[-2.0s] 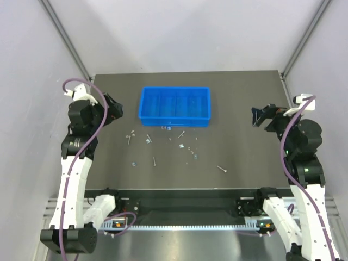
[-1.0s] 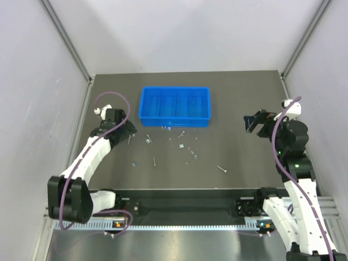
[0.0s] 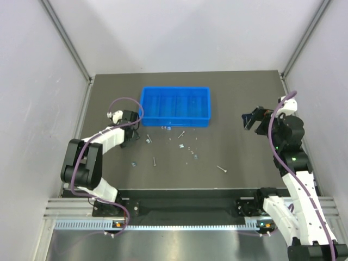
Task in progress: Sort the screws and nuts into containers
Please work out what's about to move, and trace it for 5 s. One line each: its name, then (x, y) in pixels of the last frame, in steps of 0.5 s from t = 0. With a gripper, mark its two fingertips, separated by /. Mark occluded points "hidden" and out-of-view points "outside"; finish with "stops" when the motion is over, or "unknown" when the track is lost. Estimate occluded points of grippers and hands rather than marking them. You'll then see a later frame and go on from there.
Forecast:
robot's left gripper: (124, 145)/(133, 140) (127, 142)/(131, 140) (129, 140)/(130, 140) (130, 132)/(131, 131) (148, 101)/(149, 100) (145, 104)/(158, 102) (142, 116)/(157, 113) (143, 156)/(156, 153) (148, 164)/(156, 162) (151, 162)/(155, 161) (152, 161)/(153, 161)
robot's right gripper: (243, 115)/(262, 117) (242, 116)/(260, 118) (242, 116)/(260, 118) (243, 117)/(261, 120) (243, 117)/(261, 121) (245, 118)/(263, 122) (244, 119)/(263, 124) (243, 123)/(261, 127) stops

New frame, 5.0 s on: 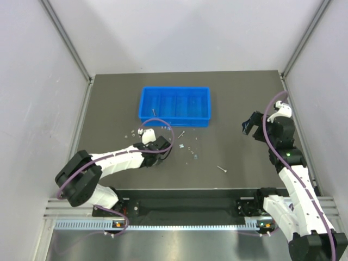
silver screw: hidden (149, 138) (149, 138) (149, 138) (149, 138) hidden hidden hidden hidden hidden (153, 112)
robot's left gripper: (152, 161)/(153, 161) (150, 122)/(151, 122) (149, 99)/(150, 99) (140, 97)/(155, 96) (132, 123)/(145, 118) (140, 138)/(151, 135) (144, 139)/(153, 137) (147, 137)/(150, 136) (151, 134)/(153, 134) (144, 101)/(147, 101) (143, 100)/(156, 98)

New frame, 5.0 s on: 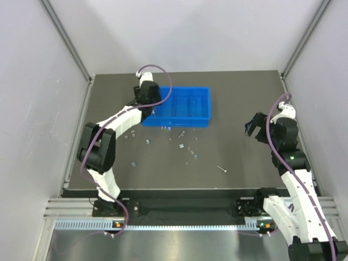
silver screw: (222, 169) (222, 169) hidden hidden hidden (223, 167) (219, 165) (174, 111) hidden hidden hidden
robot's left gripper: (143, 100)/(156, 98) (174, 116)/(189, 120) (208, 162)/(217, 175) (219, 163)/(220, 178) (223, 164)/(222, 177) (222, 166)/(222, 169) (218, 166)/(218, 166) (183, 109)/(183, 109) (151, 101)/(151, 101) (146, 102)/(157, 100) (175, 126)/(185, 129)
robot's right gripper: (246, 124)/(265, 130) (250, 125)/(269, 131) (253, 131)/(272, 140) (256, 129)/(275, 137) (256, 129)/(275, 137) (258, 128)/(278, 137) (260, 128)/(280, 137) (259, 129)/(279, 138) (256, 129)/(275, 138) stops

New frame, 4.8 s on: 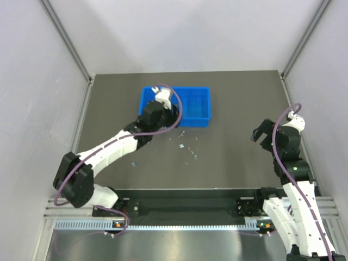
silver screw: (181, 134) hidden hidden hidden hidden hidden hidden hidden hidden (156, 114) (156, 114)
robot's left gripper: (170, 115)/(181, 117) (175, 133)/(185, 136) (177, 134)/(185, 136) (178, 132)/(184, 133) (181, 132)/(182, 132) (177, 134)/(177, 134) (152, 108)/(153, 107) (149, 103)/(150, 103) (146, 103)/(157, 101) (152, 141)/(162, 140) (141, 144)/(152, 141)

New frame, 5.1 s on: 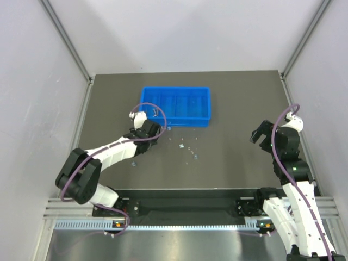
robot's left gripper: (140, 143)/(150, 140) (143, 142)/(151, 141) (145, 142)/(149, 141) (148, 143)/(151, 142) (150, 138)/(153, 137) (159, 112)/(162, 111) (158, 127)/(168, 126) (163, 131)/(173, 133) (161, 132)/(171, 135) (162, 132)/(167, 133) (164, 132)/(167, 133)

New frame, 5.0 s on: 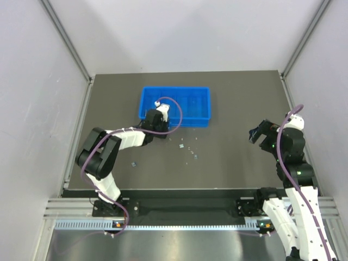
robot's left gripper: (164, 132)/(167, 133) (159, 141)/(163, 140) (151, 149)/(163, 150) (156, 149)/(166, 152) (158, 149)/(165, 150) (158, 150)/(162, 150) (158, 135)/(161, 135) (162, 99)/(165, 99) (161, 104)/(172, 104) (170, 137)/(182, 137) (173, 145)/(184, 144)

